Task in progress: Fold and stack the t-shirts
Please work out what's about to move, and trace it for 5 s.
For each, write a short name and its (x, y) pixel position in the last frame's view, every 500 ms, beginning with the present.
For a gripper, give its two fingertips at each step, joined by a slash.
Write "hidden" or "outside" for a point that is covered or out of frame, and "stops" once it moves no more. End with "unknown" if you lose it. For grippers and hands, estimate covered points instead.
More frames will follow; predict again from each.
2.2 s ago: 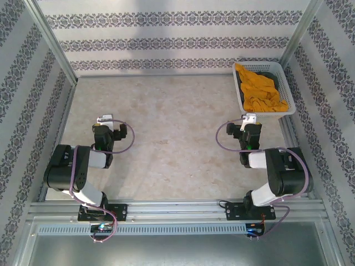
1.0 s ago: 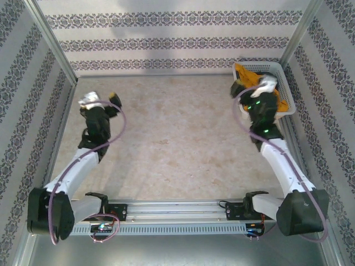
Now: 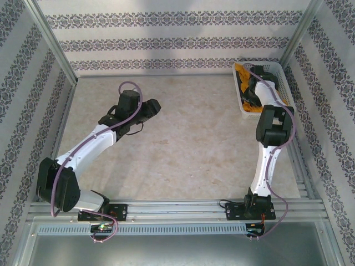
orange t-shirt: (259, 91) (240, 77) (213, 75) (165, 115) (165, 115) (164, 116) (164, 123) stops
robot's left gripper: (152, 110)/(160, 105) (152, 109)/(158, 105) (129, 114)/(137, 107) (111, 127)/(122, 118) (150, 133)/(158, 125) (151, 133)/(151, 133) (124, 141)/(128, 135) (133, 130)/(138, 123) (130, 128)/(135, 119) (132, 129)/(137, 121) (134, 130)/(138, 122)
robot's right gripper: (252, 102)/(252, 102) (261, 62)/(261, 62) (183, 59)/(183, 60) (152, 101)/(165, 101) (197, 104)/(208, 109) (201, 114)/(202, 115) (202, 130)/(202, 131) (200, 126)/(205, 128) (200, 127)/(206, 130) (200, 130)/(207, 134) (200, 130)/(207, 134)

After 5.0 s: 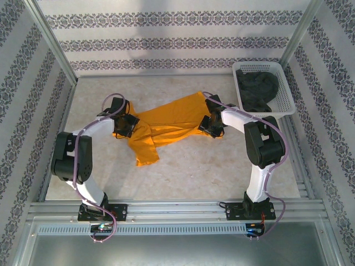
orange t-shirt: (164, 126) (162, 127) (160, 128) (159, 129) (159, 129) (160, 128) (157, 132) (152, 132) (152, 119) (152, 106) (150, 91)
robot's left gripper: (134, 130)/(138, 122) (132, 120)/(132, 120) (102, 135)/(102, 135) (94, 163)/(100, 152) (120, 168)/(126, 159) (124, 161)/(124, 161) (102, 155)/(102, 155) (103, 162)/(103, 162) (104, 162)/(104, 162) (101, 126)/(101, 126) (73, 104)/(73, 104)
robot's right gripper: (200, 130)/(207, 134) (202, 129)/(207, 132) (205, 124)/(210, 127) (204, 126)/(209, 129) (198, 122)/(204, 124) (203, 125)/(210, 128) (216, 119)/(222, 123) (210, 119)/(215, 125) (207, 120)/(209, 123) (216, 85)/(216, 86) (253, 65)/(253, 66)

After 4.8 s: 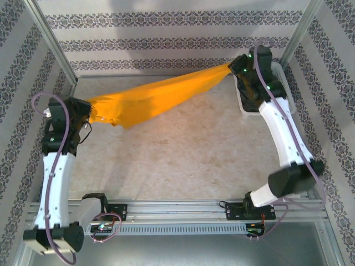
orange t-shirt: (153, 98) (147, 82) (141, 66) (136, 50) (151, 105) (155, 117) (156, 119) (158, 124) stops
robot's left gripper: (86, 103)/(86, 103) (72, 97)/(72, 97) (95, 87)/(95, 87) (59, 45)/(59, 45) (96, 146)/(100, 135) (113, 153)/(115, 148) (118, 147)/(120, 142) (107, 153)/(112, 145) (120, 178)/(128, 170) (128, 187)/(134, 182) (128, 184)/(128, 183)
robot's right gripper: (235, 60)/(236, 60) (253, 67)/(253, 67) (217, 59)/(217, 59) (240, 31)/(240, 31) (230, 120)/(238, 128) (218, 123)/(224, 127) (211, 124)/(217, 127) (217, 143)/(224, 147) (217, 129)/(227, 135) (217, 143)/(227, 148) (231, 152)/(236, 157)

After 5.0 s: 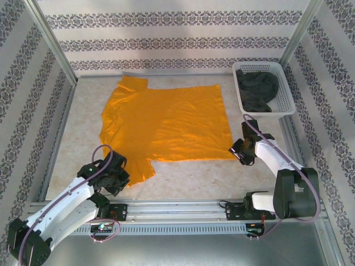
orange t-shirt: (158, 126) (158, 129) (159, 128) (163, 120) (161, 115) (161, 115) (161, 115) (161, 115) (162, 116) (164, 135) (164, 144)
robot's left gripper: (128, 183)/(128, 183) (124, 189)/(124, 188) (122, 173)/(123, 173) (120, 126)/(120, 126) (118, 109)/(118, 109) (117, 109)/(117, 109) (106, 129)/(112, 121) (108, 150)/(112, 143) (106, 144)/(106, 144) (100, 164)/(100, 164) (94, 169)/(98, 160)
robot's right gripper: (231, 152)/(236, 158) (233, 157)/(233, 158) (233, 153)/(233, 154) (226, 129)/(226, 129) (227, 122)/(227, 122) (226, 116)/(227, 116) (225, 118)/(232, 125) (226, 134)/(233, 140) (227, 133)/(227, 133) (234, 156)/(234, 156) (228, 151)/(237, 157)

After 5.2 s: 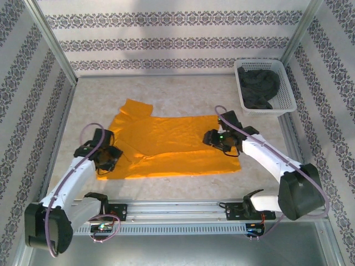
orange t-shirt: (164, 145) (164, 145) (164, 145) (164, 144) (164, 144) (161, 145) (158, 147) (154, 150) stops
robot's left gripper: (115, 162)/(120, 154) (135, 165)/(138, 159) (141, 153)/(141, 152) (149, 141)/(149, 141) (150, 143)/(155, 139) (125, 157)/(131, 152) (105, 173)/(107, 167) (98, 140)/(103, 132) (107, 108)/(112, 102) (118, 102)/(125, 97) (122, 103)/(122, 103)
robot's right gripper: (204, 140)/(212, 144) (181, 142)/(189, 144) (184, 139)/(190, 142) (187, 138)/(193, 141) (188, 138)/(194, 141) (205, 148)/(210, 151) (199, 161)/(205, 162) (197, 147)/(205, 150) (197, 124)/(205, 127) (200, 122)/(207, 126) (201, 120)/(209, 124)

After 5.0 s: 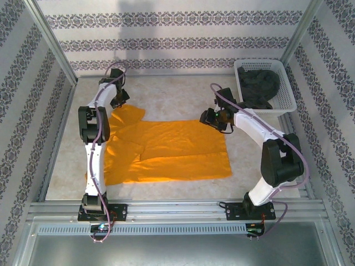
orange t-shirt: (154, 150) (154, 150) (154, 150) (154, 150) (156, 153) (157, 157) (158, 159) stops
robot's left gripper: (122, 103)/(122, 103) (125, 104)/(125, 104) (125, 112)/(125, 112) (125, 111)/(125, 111) (119, 111)/(120, 111) (108, 127)/(108, 127) (100, 154)/(100, 154) (98, 162)/(99, 162) (103, 172)/(103, 172) (109, 171)/(109, 171) (122, 172)/(122, 172)
robot's right gripper: (201, 120)/(209, 124) (216, 114)/(224, 118) (216, 114)/(223, 117) (218, 117)/(219, 117) (217, 115)/(217, 115) (220, 121)/(220, 121) (225, 139)/(225, 139) (226, 144)/(227, 144) (226, 146)/(230, 148) (220, 142)/(224, 143) (219, 140)/(223, 142)

